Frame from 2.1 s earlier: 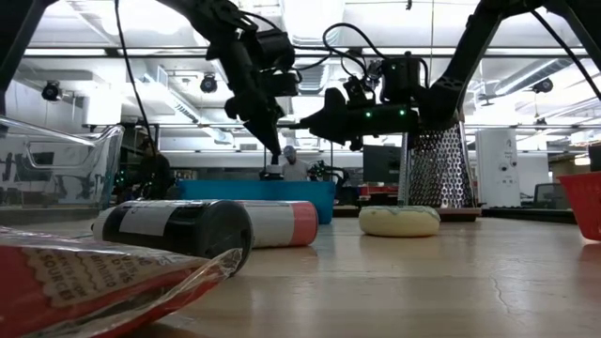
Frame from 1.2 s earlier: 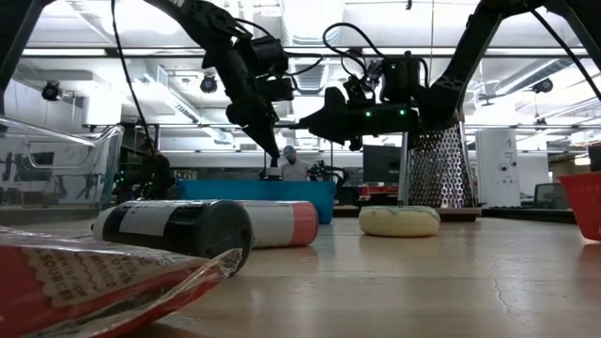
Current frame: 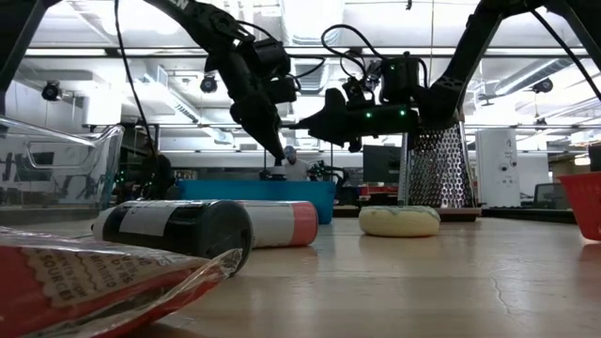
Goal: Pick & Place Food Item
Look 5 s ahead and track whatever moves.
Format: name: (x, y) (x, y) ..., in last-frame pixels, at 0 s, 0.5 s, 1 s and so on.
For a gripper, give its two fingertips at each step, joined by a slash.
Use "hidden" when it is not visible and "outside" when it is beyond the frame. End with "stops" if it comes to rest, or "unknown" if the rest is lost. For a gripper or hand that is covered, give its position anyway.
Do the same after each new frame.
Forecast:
frosted toy donut: (399, 222) (399, 222) (399, 222) (399, 222) (399, 222) (399, 222) (399, 222) (399, 221) (400, 221) (402, 208) (424, 175)
robot's left gripper: (282, 159)/(280, 158) (285, 139)/(282, 138) (242, 86)/(238, 82) (198, 82)/(190, 74) (200, 87)/(192, 78) (208, 96)/(200, 88) (213, 89)/(206, 81) stops
robot's right gripper: (298, 124)/(306, 133) (297, 125)/(305, 133) (283, 134)/(284, 141) (295, 127)/(290, 134) (338, 103)/(326, 112) (389, 153)/(372, 161) (418, 180)/(400, 186) (420, 210)/(401, 212) (407, 233)/(394, 230) (410, 223)/(409, 223) (413, 169)/(413, 169)

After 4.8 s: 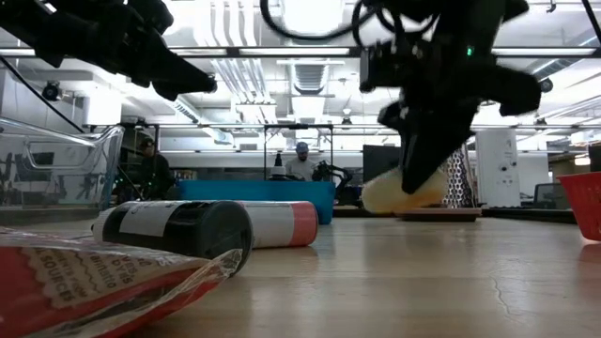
frosted toy donut: (405, 190) (454, 152) (515, 142) (576, 132) hidden hidden hidden hidden hidden hidden hidden
robot's right gripper: (406, 192)/(406, 192) (454, 152)/(453, 151) (537, 113)/(537, 113) outside outside outside outside outside outside outside outside

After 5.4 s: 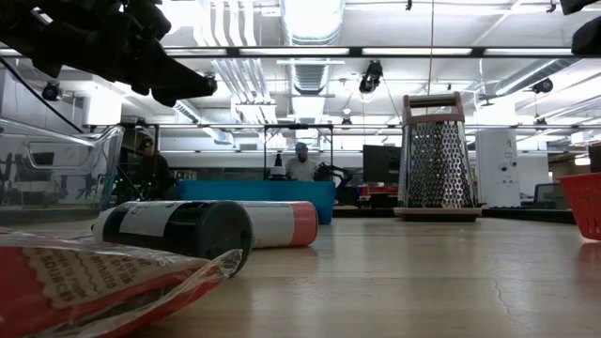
robot's left gripper: (214, 92)/(208, 85) (214, 92)/(208, 85) (214, 91)/(209, 83) (215, 89)/(209, 82) (215, 88)/(209, 81) (215, 89)/(210, 81) (222, 102)/(216, 95) (227, 109)/(221, 101) (225, 112)/(216, 98) (235, 111)/(224, 89) (236, 156)/(216, 112)
robot's right gripper: outside (583, 53)/(531, 64) outside outside outside outside (465, 18)/(446, 36) (466, 24)/(448, 41) (462, 28)/(445, 44) (458, 30)/(443, 46) (457, 22)/(441, 39)

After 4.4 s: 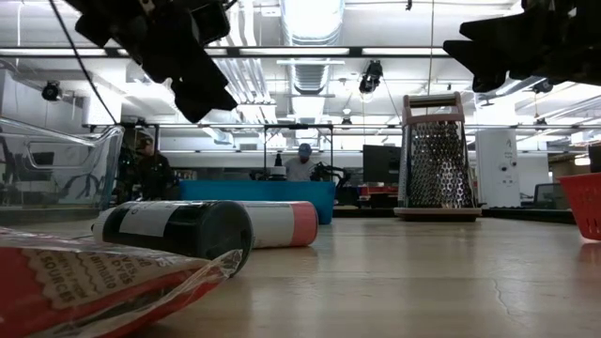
red squeeze bottle with white label: (250, 224) (250, 224) (250, 224) (250, 224) (250, 224) (249, 223) (251, 223) (252, 223) (252, 223) (249, 223) (244, 188)
robot's left gripper: (235, 107)/(225, 87) (234, 145)/(212, 101) (250, 172)/(240, 134) (248, 202)/(243, 178) (246, 216)/(242, 199) (237, 230)/(232, 227) (234, 230)/(208, 238) (221, 233)/(189, 242) (206, 237)/(185, 242) (195, 239)/(190, 241) (198, 196)/(194, 197)
robot's right gripper: (458, 30)/(443, 46) (457, 22)/(442, 39) (457, 21)/(441, 38) (456, 17)/(440, 34) (456, 17)/(441, 34) (455, 15)/(440, 32) (455, 16)/(440, 33) (454, 21)/(439, 37) stops

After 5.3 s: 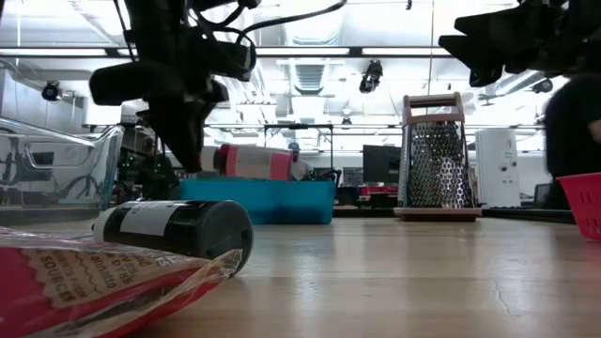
red squeeze bottle with white label: (240, 161) (230, 147) (225, 146) (232, 154) (235, 171) (233, 178) (233, 183) (233, 189) stops
robot's left gripper: (199, 169)/(197, 170) (194, 144)/(193, 145) (193, 140)/(191, 141) (215, 135)/(212, 137) (234, 135)/(231, 135) (233, 143)/(230, 143) (237, 158)/(233, 158) (236, 166)/(232, 165) (241, 166)/(229, 166) (246, 161)/(226, 163) (238, 145)/(214, 147)

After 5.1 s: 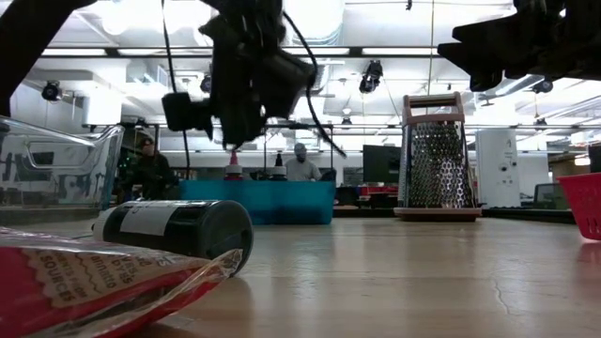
robot's left gripper: (236, 134)/(213, 138) (224, 107)/(203, 115) (249, 55)/(236, 46) (237, 11)/outside (221, 3)/outside (209, 28)/(183, 6) (208, 34)/(179, 11) (195, 79)/(153, 58) (163, 104)/(103, 71) (150, 165)/(80, 138) (147, 204)/(80, 185)
robot's right gripper: (451, 34)/(437, 49) (451, 34)/(437, 49) (451, 34)/(437, 49) (451, 34)/(437, 49) (451, 36)/(437, 50) (460, 40)/(441, 58) (463, 40)/(442, 62) (444, 46)/(424, 68) (431, 44)/(408, 66) (439, 40)/(415, 63) (440, 39)/(416, 62)

